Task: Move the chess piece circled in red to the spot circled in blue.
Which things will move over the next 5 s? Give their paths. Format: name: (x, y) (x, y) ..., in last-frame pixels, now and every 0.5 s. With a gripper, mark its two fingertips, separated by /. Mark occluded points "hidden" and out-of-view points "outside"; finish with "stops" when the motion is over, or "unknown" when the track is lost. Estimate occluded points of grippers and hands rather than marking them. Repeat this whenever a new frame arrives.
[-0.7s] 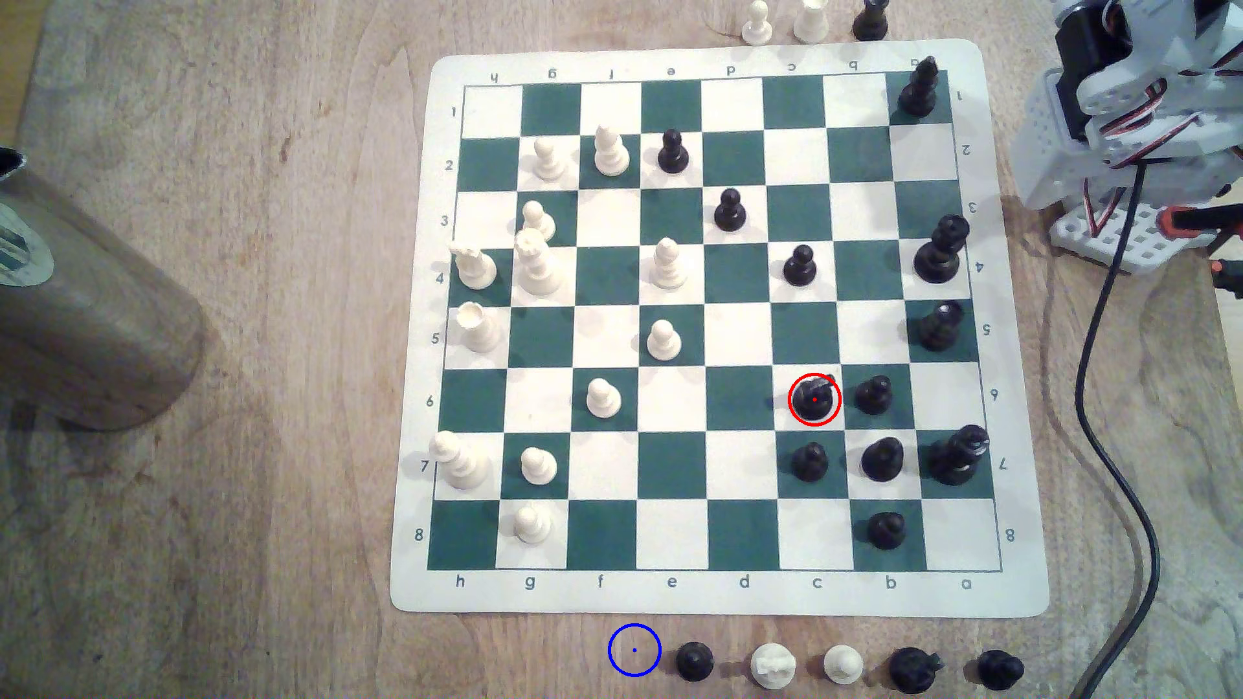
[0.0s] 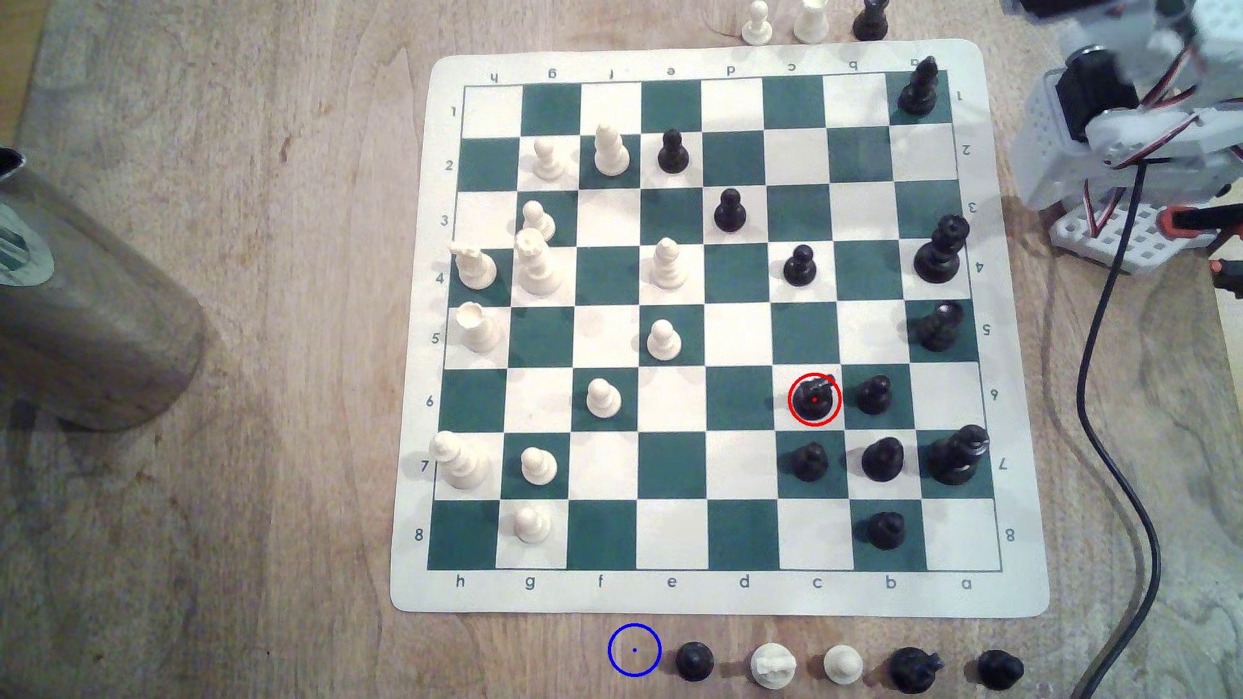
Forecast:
black knight chess piece: (814, 398) (814, 398) (814, 398) (814, 398) (814, 398) (814, 398) (812, 398) (810, 398) (804, 386) (774, 418) (693, 495)
gripper: outside (836, 24)/(836, 24) (821, 273)/(827, 282) (807, 354)/(824, 379) (796, 379)/(810, 400) (799, 388)/(816, 415) (801, 393)/(814, 413) (802, 398)/(807, 407) (798, 382)/(804, 391) (776, 400)/(784, 409) (688, 497)/(695, 507)

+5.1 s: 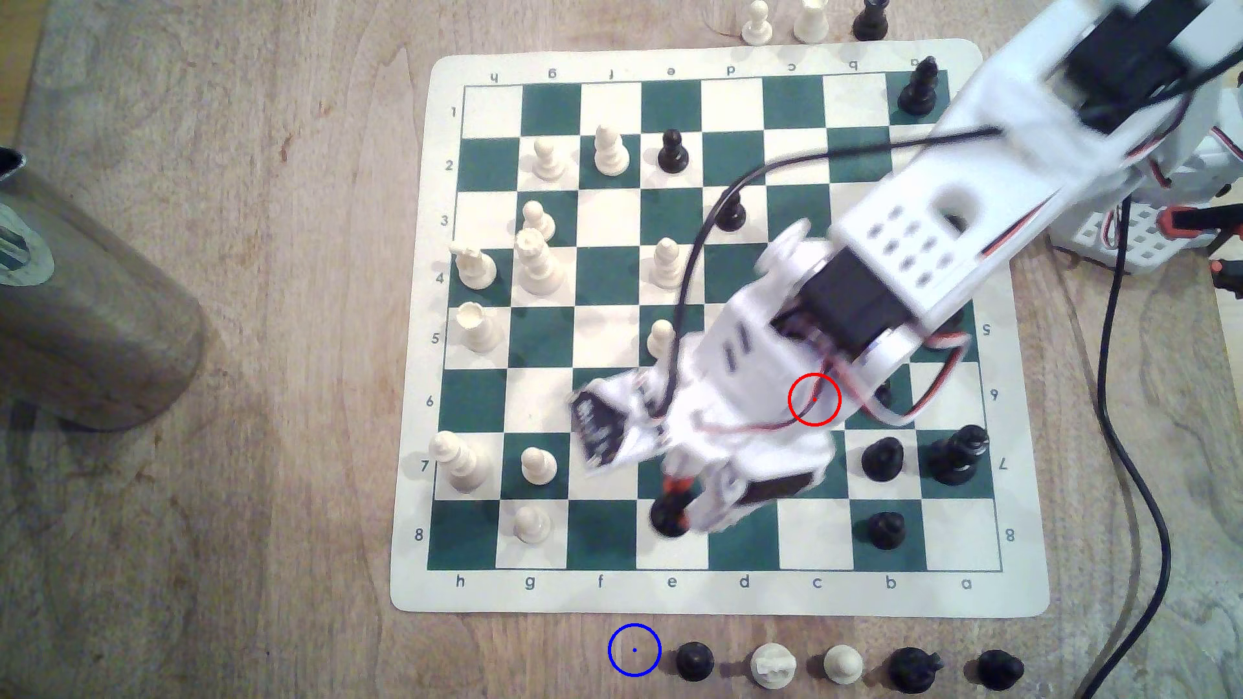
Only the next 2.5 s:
black knight chess piece: (674, 513) (635, 590) (629, 635) stops
gripper: (675, 511)/(681, 521) (643, 584)/(650, 594) (641, 627)/(647, 637) (626, 622)/(632, 632) (637, 630)/(642, 641) (637, 630)/(642, 641)

